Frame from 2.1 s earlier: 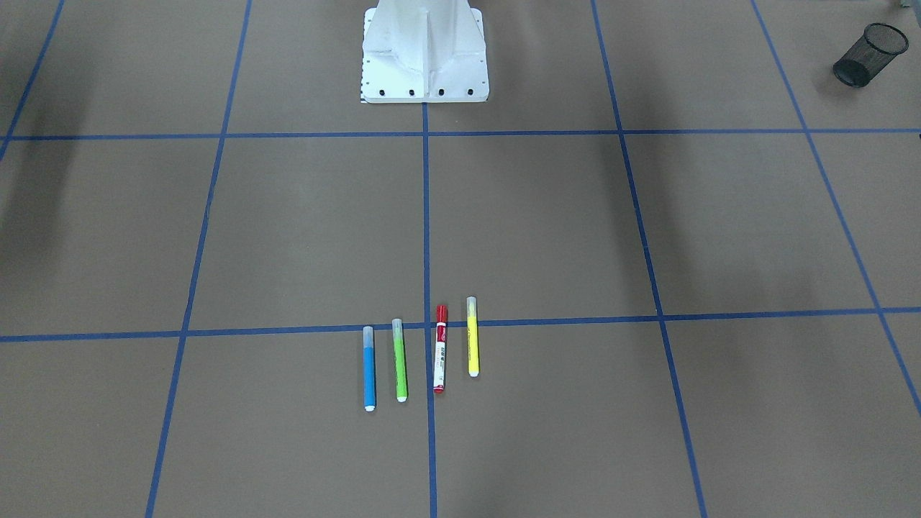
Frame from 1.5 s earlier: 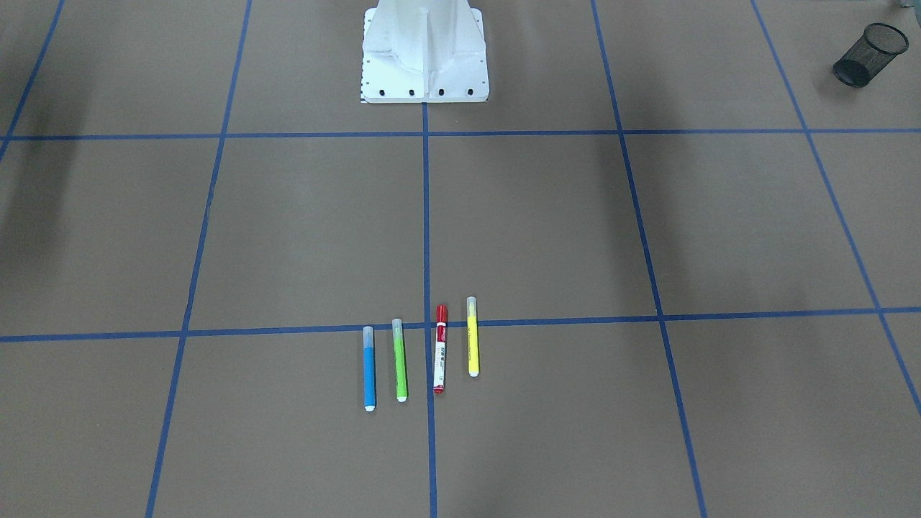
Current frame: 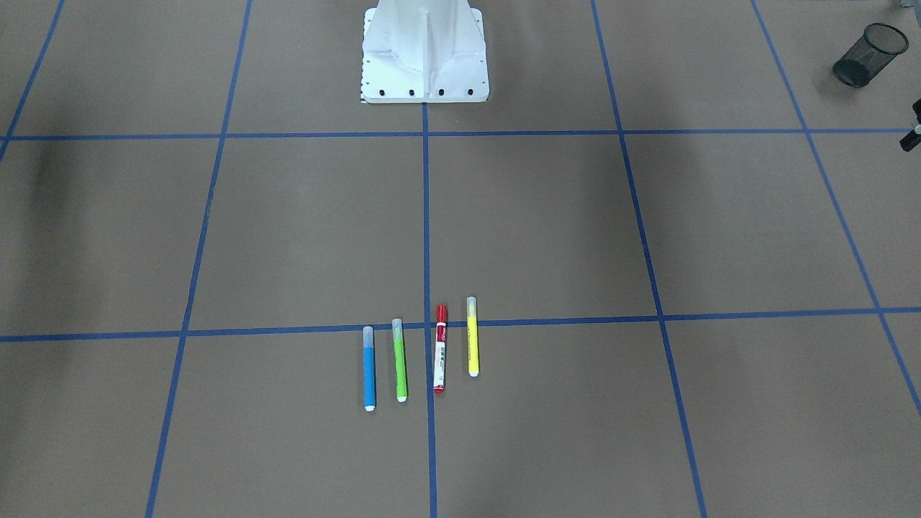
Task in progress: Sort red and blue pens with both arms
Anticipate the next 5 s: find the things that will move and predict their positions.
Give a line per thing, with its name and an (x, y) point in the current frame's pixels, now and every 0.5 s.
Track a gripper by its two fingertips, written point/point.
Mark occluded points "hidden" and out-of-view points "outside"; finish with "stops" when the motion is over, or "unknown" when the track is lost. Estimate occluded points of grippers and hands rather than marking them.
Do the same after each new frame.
left gripper: outside outside outside (45, 269)/(116, 258) (56, 270)/(126, 259) (67, 270)/(136, 260) (74, 271)/(143, 261) stops
right gripper: (904, 148)/(920, 158) (799, 173)/(833, 185) (694, 198)/(745, 211) (606, 228)/(666, 240) (538, 263)/(595, 271) (469, 298)/(525, 303) (426, 319)/(478, 321) (422, 317)/(467, 319) (422, 316)/(457, 317) (428, 315)/(450, 316) (426, 315)/(442, 315)

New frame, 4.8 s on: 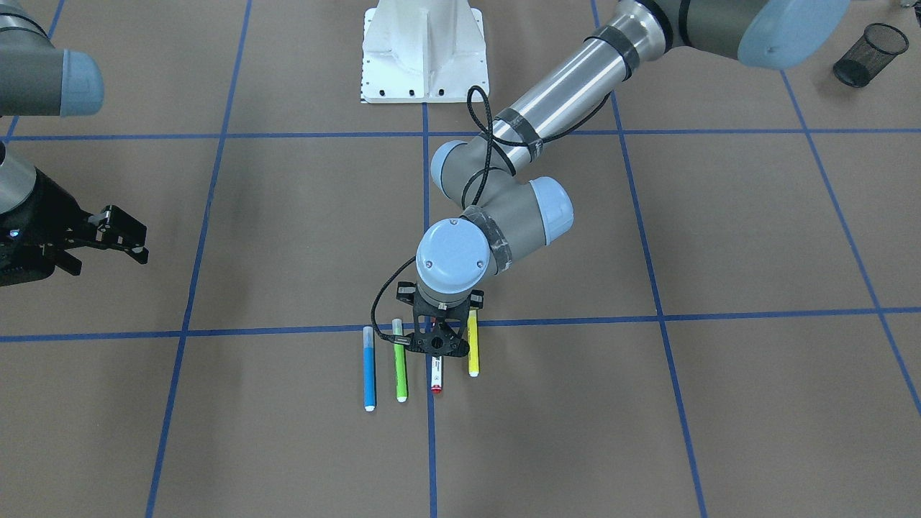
red and white marker: (437, 347) (429, 347) (434, 333) (470, 291) (505, 249) (583, 193) (671, 139) (756, 94) (841, 49) (905, 19) (919, 24)
right gripper: (430, 315)/(446, 315) (422, 314)/(438, 314) (427, 300)/(443, 300) (462, 258)/(478, 259) (498, 216)/(514, 217) (579, 160)/(594, 162) (636, 124)/(651, 127) outside outside outside outside

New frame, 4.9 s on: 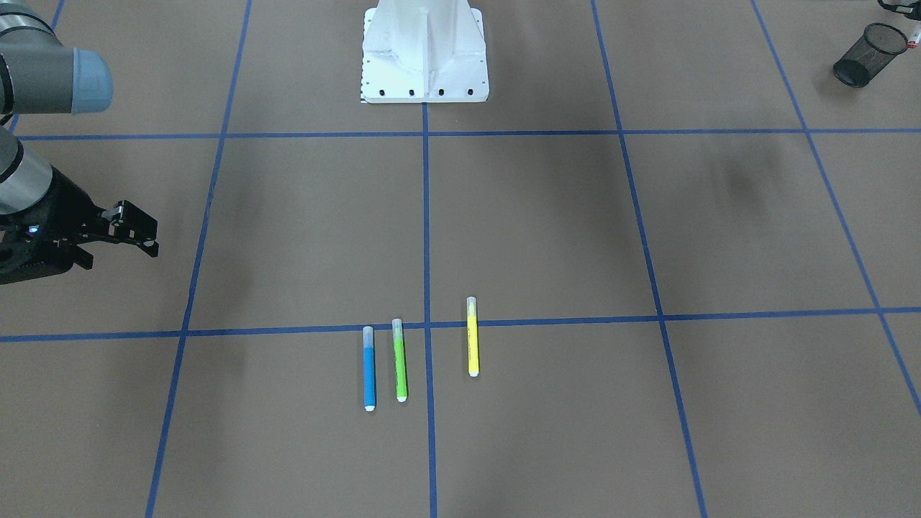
red and white marker: (920, 24) (915, 20) (911, 15) (905, 17) (900, 21) (894, 24) (888, 32) (883, 39) (878, 45) (874, 48) (870, 51)
right gripper: outside outside outside outside outside (902, 3)/(914, 7) (897, 9)/(909, 13) (892, 15)/(904, 19) (891, 19)/(903, 24) (894, 20)/(909, 26) (897, 21)/(916, 29)

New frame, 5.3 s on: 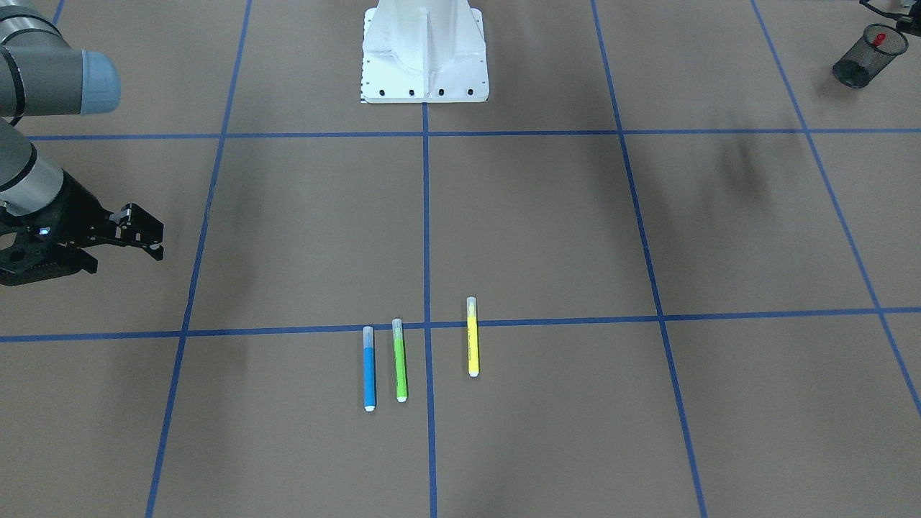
left gripper: (95, 270)/(160, 259) (112, 269)/(176, 258) (129, 268)/(193, 258) (157, 272)/(221, 262) (234, 291)/(299, 285) (310, 311)/(376, 308) (317, 325)/(382, 322) (319, 338)/(384, 335) (335, 336)/(396, 335) (339, 336)/(396, 336) (342, 337)/(394, 337)

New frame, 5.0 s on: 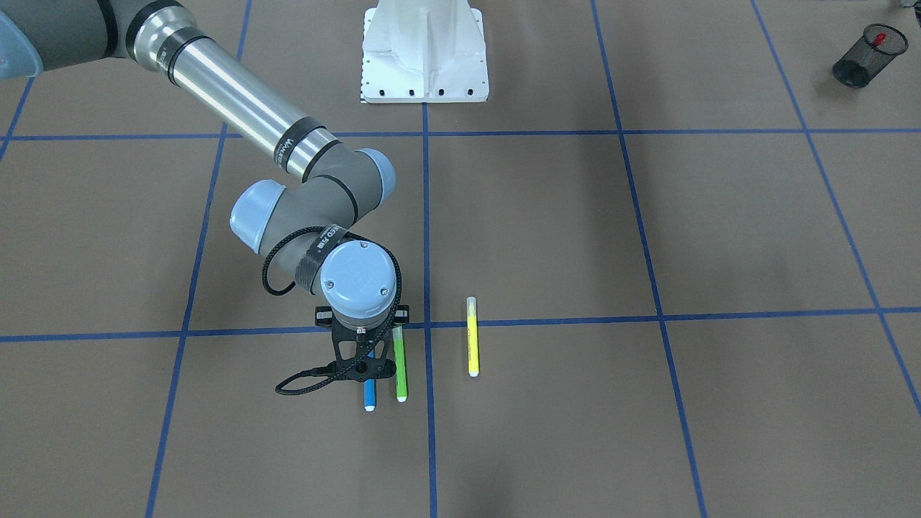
blue pen: (368, 368) (368, 368) (369, 369) (372, 374) (375, 380) stops
left gripper: (343, 337)/(394, 337) (351, 337)/(386, 337) (360, 338)/(377, 338) (354, 338)/(383, 338) (348, 338)/(388, 338) (343, 338)/(394, 338) (336, 350)/(383, 336) (329, 362)/(372, 333) (331, 368)/(370, 336) (336, 371)/(372, 342) (342, 374)/(375, 348)

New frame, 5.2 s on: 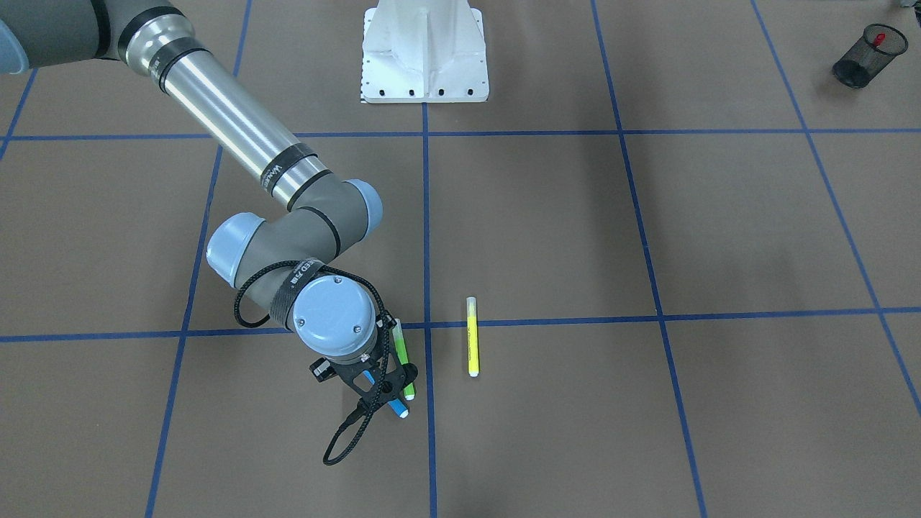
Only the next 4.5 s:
blue pen: (378, 386) (381, 385) (383, 384) (362, 371) (314, 344) (232, 298) (117, 233) (3, 168) hidden hidden
left gripper: (344, 376)/(376, 350) (349, 373)/(373, 353) (354, 370)/(371, 357) (335, 354)/(348, 344) (290, 324)/(303, 315) outside outside outside outside outside

